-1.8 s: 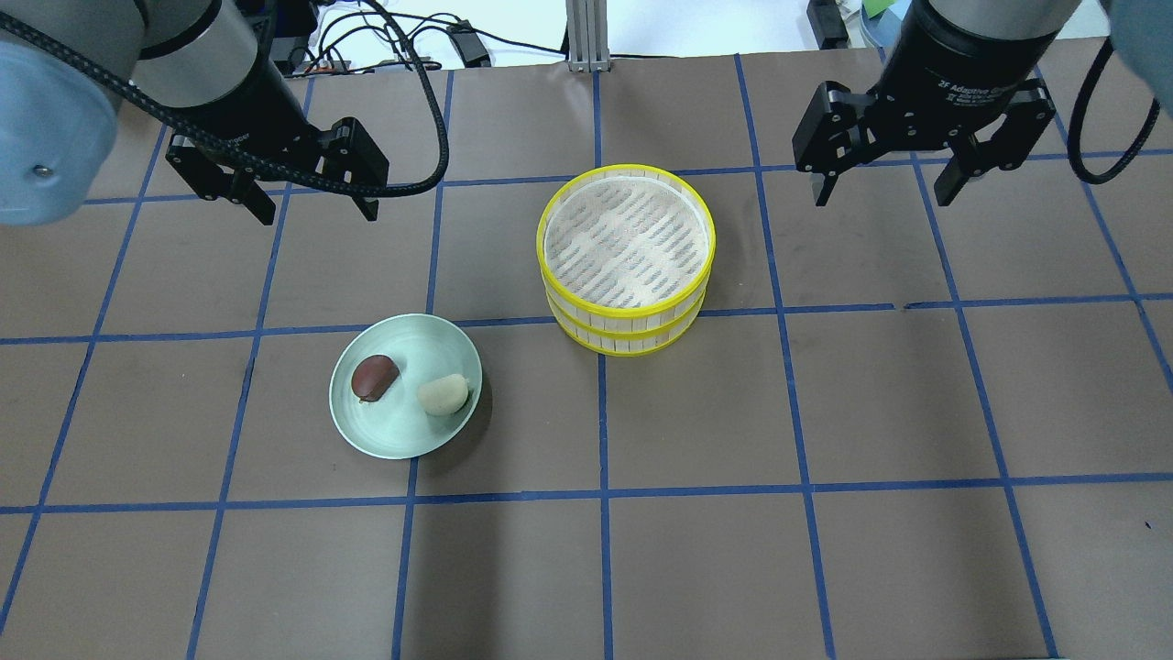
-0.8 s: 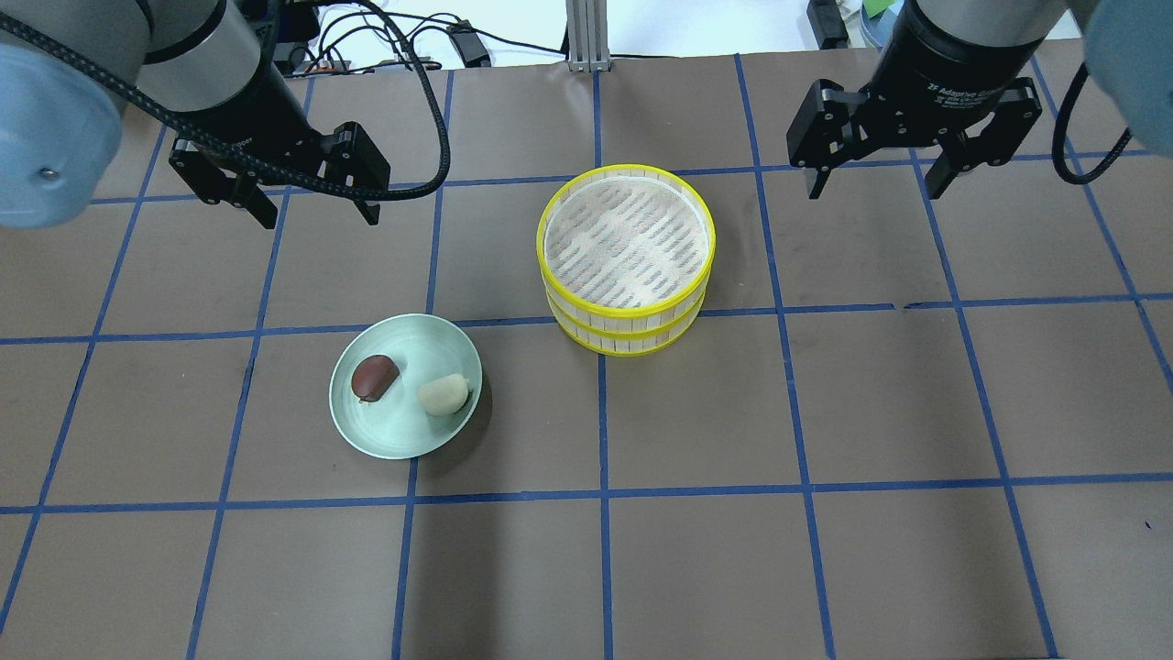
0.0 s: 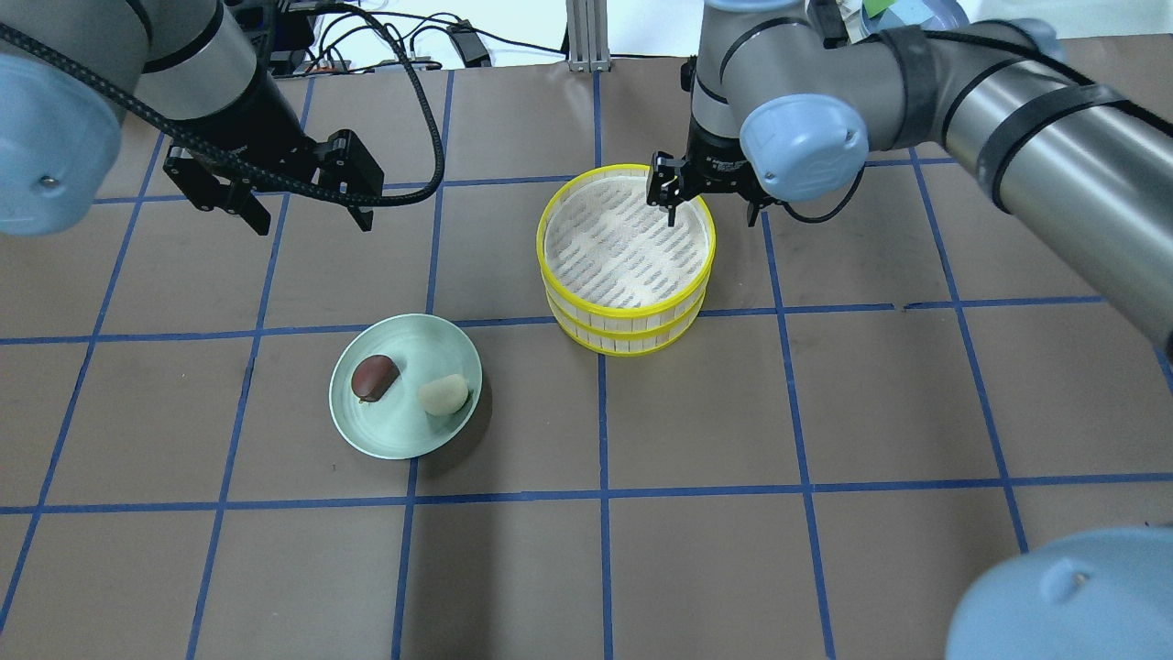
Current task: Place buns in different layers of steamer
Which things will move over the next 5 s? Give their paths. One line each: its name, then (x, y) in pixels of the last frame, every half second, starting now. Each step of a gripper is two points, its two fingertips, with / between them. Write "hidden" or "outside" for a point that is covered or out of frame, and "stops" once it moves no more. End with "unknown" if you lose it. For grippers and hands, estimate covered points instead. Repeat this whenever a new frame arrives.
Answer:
yellow-rimmed steamer tier: (625, 249) (625, 249) (618, 247) (666, 238) (748, 228) (785, 229) (822, 230) (848, 231) stops
white bun: (444, 394) (444, 394) (444, 394) (444, 394) (444, 394) (444, 394) (444, 394) (443, 386) (440, 356) (438, 327) (467, 290)
robot's left gripper: (277, 229)/(370, 225) (288, 261)/(376, 257) (334, 303)/(409, 309) (366, 333)/(426, 354) (386, 345)/(439, 367) (400, 359)/(451, 379) (414, 365)/(465, 383) (420, 374)/(464, 390) (438, 381)/(447, 384) (438, 334)/(442, 335) (466, 277)/(469, 277)
robot's right gripper: (679, 214)/(752, 215) (672, 243)/(735, 245) (691, 246)/(704, 247) (741, 232)/(748, 233) (869, 216)/(876, 216) (949, 209)/(957, 209) stops

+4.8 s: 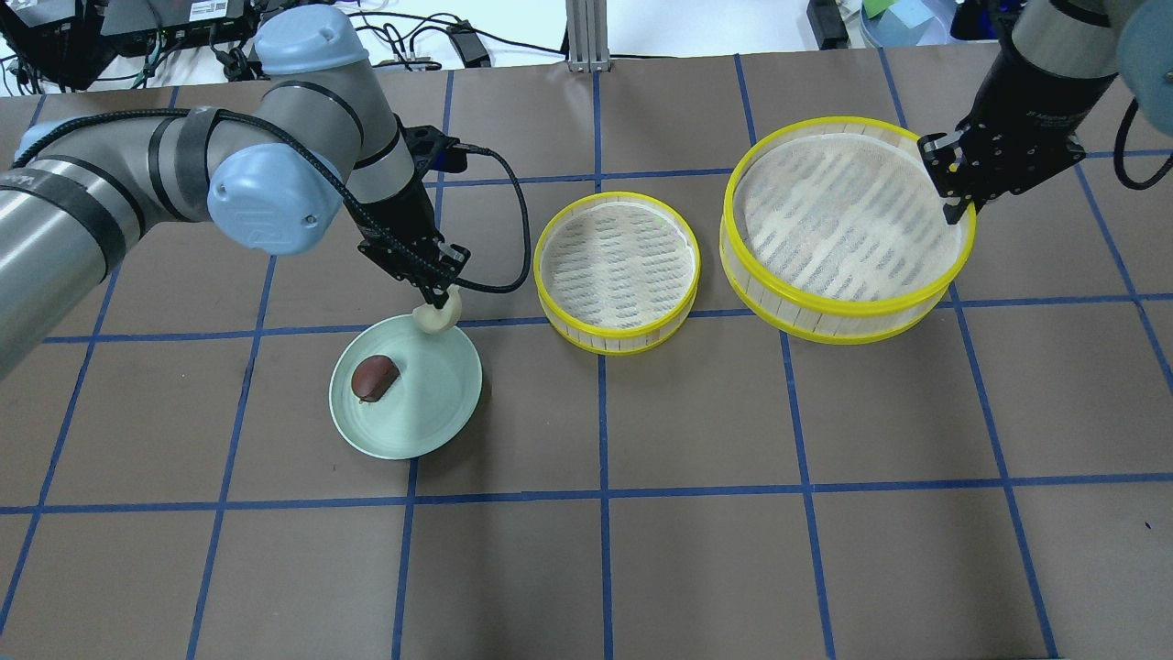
yellow-rimmed steamer tier: (847, 229) (846, 229) (845, 230) (844, 234) (843, 238) (843, 238) (842, 238) (839, 238) (832, 237) (793, 231) (688, 228)
white bun: (436, 312) (499, 267) (547, 236) (561, 236) (575, 235) stops
robot's left gripper: (440, 303)/(443, 304) (513, 246)/(516, 245) (567, 215)/(570, 214) (589, 223)/(591, 222) (572, 227)/(608, 217) (505, 217)/(569, 206) (394, 235)/(462, 241) (352, 304)/(415, 324) (353, 324)/(410, 349) (360, 337)/(412, 363) (359, 353)/(409, 379)
robot's right gripper: (950, 216)/(958, 215) (948, 216)/(956, 215) (947, 216)/(955, 215) (947, 216)/(955, 216) (946, 224)/(954, 224) (945, 224)/(954, 224) (942, 224)/(950, 224) (940, 225)/(949, 225) (939, 226)/(947, 226) (897, 228)/(905, 228) (763, 234)/(769, 235)

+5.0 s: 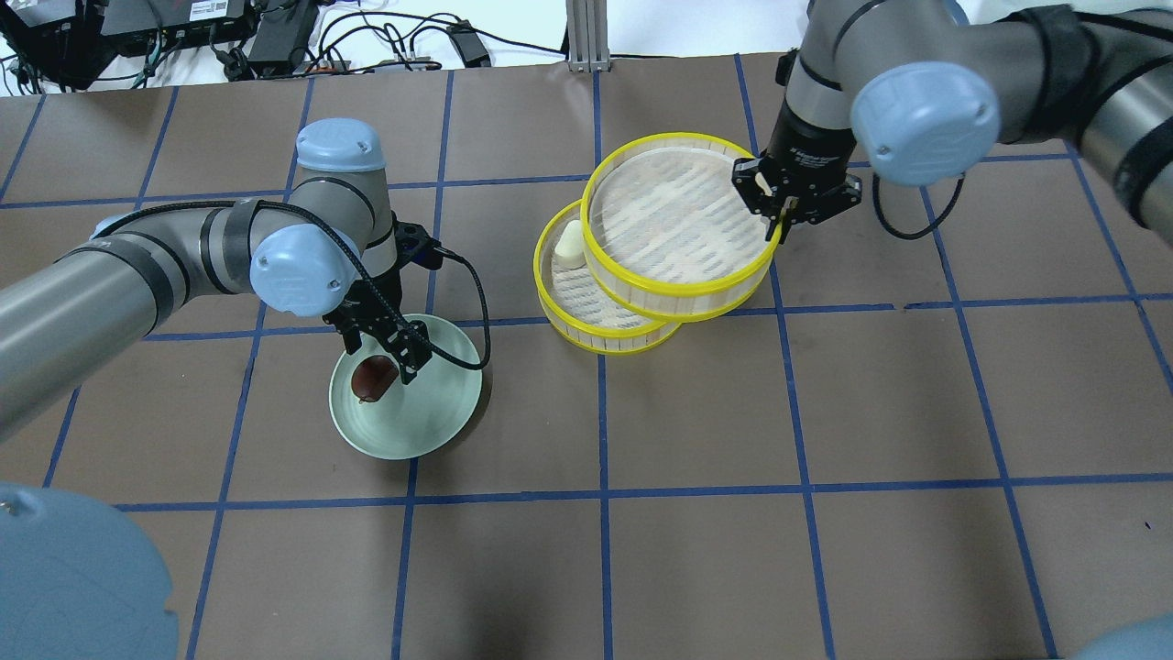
yellow-rimmed steamer tier: (680, 227) (657, 233) (634, 239) (625, 240) (618, 239) (620, 243) stops
brown bun: (374, 378) (375, 371) (376, 365) (378, 344) (383, 323) (382, 322) (382, 321) (383, 320) (391, 316) (421, 295) (504, 242)
robot's left gripper: (359, 354)/(408, 380) (364, 365)/(405, 387) (378, 363)/(389, 369) (381, 334)/(389, 337) (385, 313)/(392, 315) (384, 311)/(390, 312) (384, 312)/(390, 313) (384, 310)/(390, 312) (384, 310)/(391, 312) (414, 292)/(420, 293) (503, 225)/(510, 225)
robot's right gripper: (756, 235)/(763, 236) (723, 244)/(729, 246) (715, 247)/(721, 249) (712, 248)/(719, 249) (700, 246)/(706, 247) (695, 250)/(701, 251) (706, 259)/(712, 260) (706, 260)/(712, 260) (698, 210)/(758, 220) (748, 183)/(843, 201) (760, 195)/(860, 207)

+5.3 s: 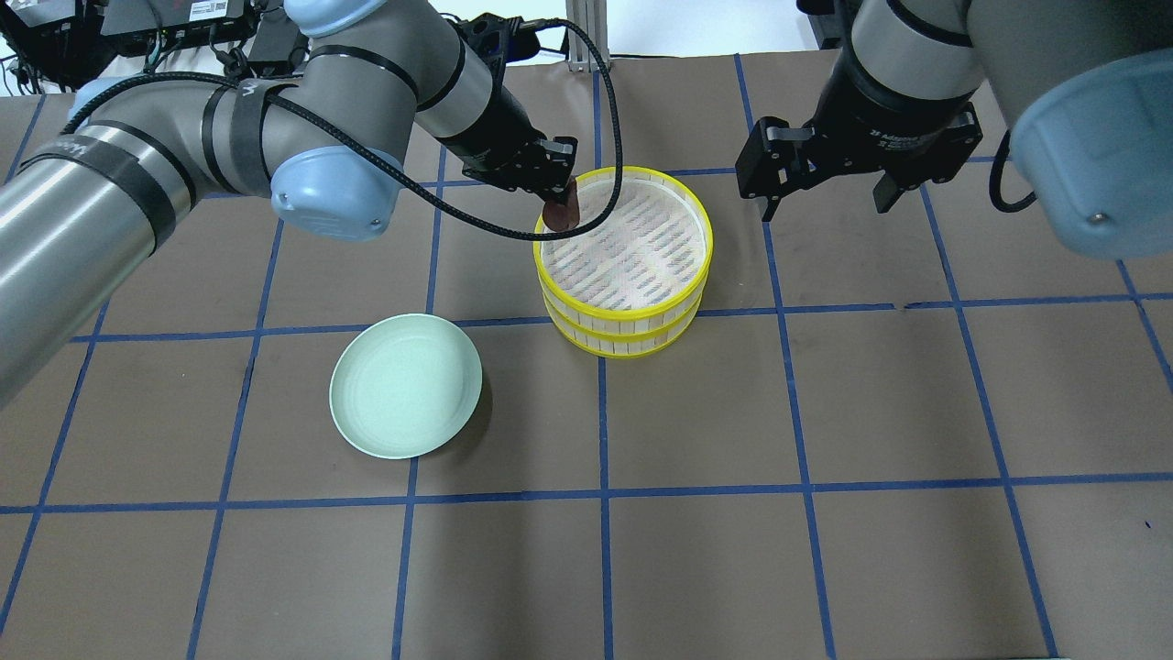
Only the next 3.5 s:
brown bun: (561, 211) (592, 217) (617, 212) (567, 231) (566, 252) stops
robot's left gripper: (555, 200)/(562, 199) (595, 208)/(602, 207) (589, 203)/(623, 199) (522, 200)/(592, 195) (419, 219)/(497, 220) (314, 229)/(400, 225) (263, 228)/(359, 227) (273, 238)/(369, 235)
robot's right gripper: (768, 207)/(872, 202) (772, 218)/(875, 205) (771, 213)/(873, 201) (785, 185)/(888, 175) stops

